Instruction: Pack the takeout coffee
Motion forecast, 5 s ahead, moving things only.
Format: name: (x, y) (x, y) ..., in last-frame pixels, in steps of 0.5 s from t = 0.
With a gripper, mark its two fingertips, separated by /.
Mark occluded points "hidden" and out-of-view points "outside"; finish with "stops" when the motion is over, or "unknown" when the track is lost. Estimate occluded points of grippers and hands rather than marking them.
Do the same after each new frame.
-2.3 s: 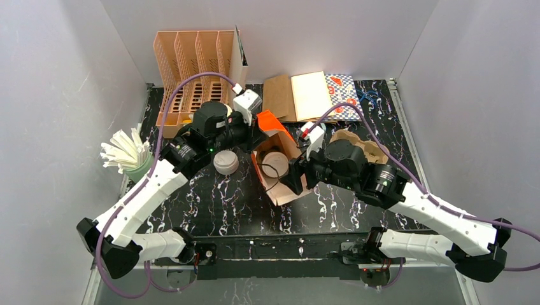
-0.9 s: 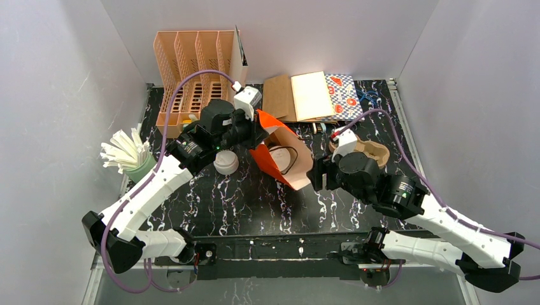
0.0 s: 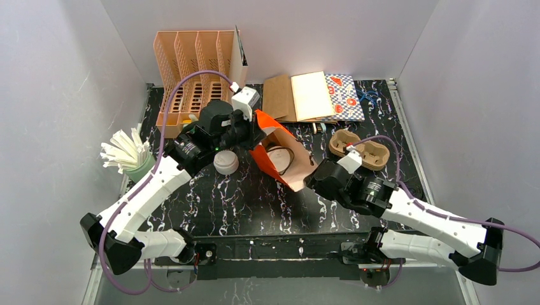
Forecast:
red paper bag: (282, 152) (281, 152) (284, 158) (279, 162) (274, 159) (272, 158) (272, 158) (274, 157) (283, 156) (292, 155) (292, 154)
coffee cup with white lid: (279, 161) (277, 158) (293, 163) (287, 157) (282, 156) (280, 155) (280, 155) (281, 155) (285, 153) (290, 152) (292, 152)
robot's left gripper: (263, 133)/(264, 133) (259, 131)/(260, 131) (257, 151)/(258, 152) (259, 167)/(270, 169) (234, 150)/(259, 156) (229, 133)/(253, 141) (237, 137)/(248, 142) (242, 146)/(243, 146) (255, 152)/(256, 152) (276, 154)/(277, 155) (282, 149)/(285, 149)
robot's right gripper: (306, 178)/(316, 184) (307, 168)/(307, 168) (304, 143)/(304, 143) (296, 132)/(299, 131) (287, 122)/(311, 117) (302, 127)/(321, 132) (296, 123)/(305, 127) (300, 122)/(300, 122) (301, 110)/(301, 110) (297, 100)/(297, 100) (297, 89)/(306, 90)

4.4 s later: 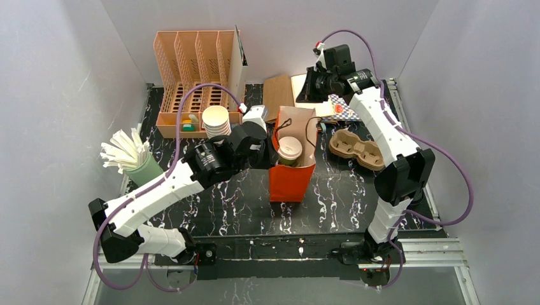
red paper bag: (292, 155) (292, 153) (290, 157) (289, 158) (293, 155) (298, 150) (299, 147) (299, 147) (299, 147) stops
robot's left gripper: (276, 155)/(277, 155) (282, 149)/(285, 149) (261, 151)/(273, 152) (255, 160)/(275, 161) (261, 159)/(279, 161) (259, 159)/(276, 161) (252, 159)/(269, 161) (236, 131)/(252, 133) (259, 105)/(279, 116) (266, 100)/(279, 108) (273, 107)/(274, 107)
robot's right gripper: (297, 100)/(297, 100) (296, 89)/(305, 89) (310, 105)/(327, 105) (299, 114)/(313, 113) (301, 112)/(301, 112) (297, 98)/(297, 98) (293, 84)/(293, 84) (302, 94)/(312, 92) (332, 115)/(346, 113) (343, 136)/(359, 134) (352, 136)/(366, 136)

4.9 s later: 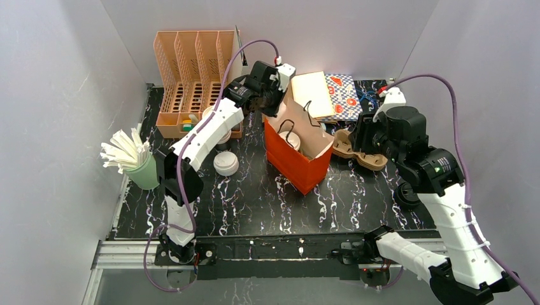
red paper bag: (299, 146) (290, 137) (282, 127) stops
coffee cup with white lid: (289, 146) (281, 137) (273, 127) stops
robot's left gripper: (275, 110)/(276, 110) (267, 95)/(268, 96) (257, 86)/(266, 93) (245, 68)/(270, 80) (271, 96)/(294, 111) (213, 105)/(226, 108) (224, 112)/(236, 118) (224, 111)/(233, 116) (222, 113)/(226, 115) (223, 114)/(224, 114) (222, 108)/(223, 109)
robot's right gripper: (350, 135)/(364, 135) (352, 140)/(368, 142) (347, 160)/(365, 167) (391, 153)/(408, 173) (397, 153)/(411, 175) (379, 140)/(393, 158) (361, 128)/(378, 140) (357, 127)/(374, 138) stops

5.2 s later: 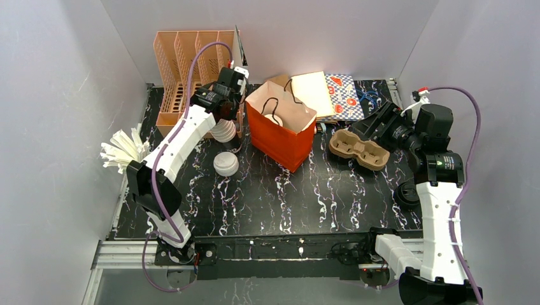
robot's left gripper: (223, 112)/(224, 113) (235, 118)/(238, 119) (232, 111)/(247, 116) (183, 111)/(194, 107) (196, 126)/(203, 118) (202, 125)/(207, 119) (207, 129)/(211, 123) (210, 129)/(214, 122) (212, 130)/(216, 122) stops
robot's right gripper: (354, 124)/(369, 133) (341, 129)/(352, 133) (322, 116)/(333, 114) (243, 126)/(253, 118) (226, 131)/(232, 124) (219, 127)/(223, 121) (220, 128)/(222, 125) (221, 125)/(221, 125) stops

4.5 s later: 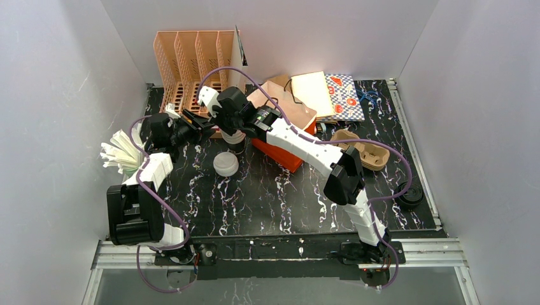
green paper cup: hidden hidden (223, 90) (232, 104) (281, 165) (310, 179) hidden (298, 187) stops
robot's left gripper: (215, 130)/(218, 123) (214, 130)/(218, 123) (213, 129)/(218, 122) (207, 128)/(215, 120) (227, 151)/(239, 148) (241, 176)/(255, 175) (241, 179)/(258, 179) (247, 180)/(267, 183) (239, 181)/(261, 183) (249, 184)/(269, 189) (248, 185)/(268, 189)
robot's right gripper: (221, 124)/(221, 124) (221, 122)/(221, 122) (216, 111)/(216, 111) (211, 112)/(211, 112) (278, 179)/(278, 179) (294, 182)/(294, 182) (287, 191)/(308, 180) (332, 168)/(357, 173) (400, 166)/(416, 187) (412, 171)/(423, 194) (411, 177)/(420, 199)

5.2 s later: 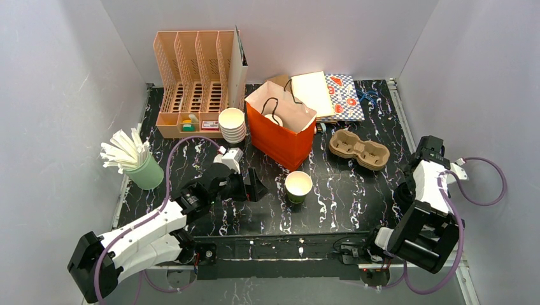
black cup lid: (410, 193) (410, 193) (410, 193) (410, 190) (406, 178) (379, 163) (342, 159) (324, 168) (317, 177) (309, 182) (303, 185)
robot's left gripper: (248, 186)/(268, 191) (247, 187)/(268, 192) (247, 187)/(268, 192) (247, 188)/(268, 192) (247, 188)/(267, 192) (248, 188)/(268, 192) (250, 186)/(269, 189) (258, 183)/(274, 187) (270, 184)/(279, 185) (280, 183)/(286, 183) (279, 181)/(285, 182)
robot's right gripper: (411, 181)/(419, 203) (411, 181)/(418, 203) (411, 182)/(417, 202) (411, 184)/(417, 202) (416, 170)/(422, 190) (392, 153)/(402, 171) (329, 153)/(345, 161) (312, 166)/(330, 167) (312, 174)/(329, 171) (303, 182)/(320, 176) (296, 188)/(312, 178)

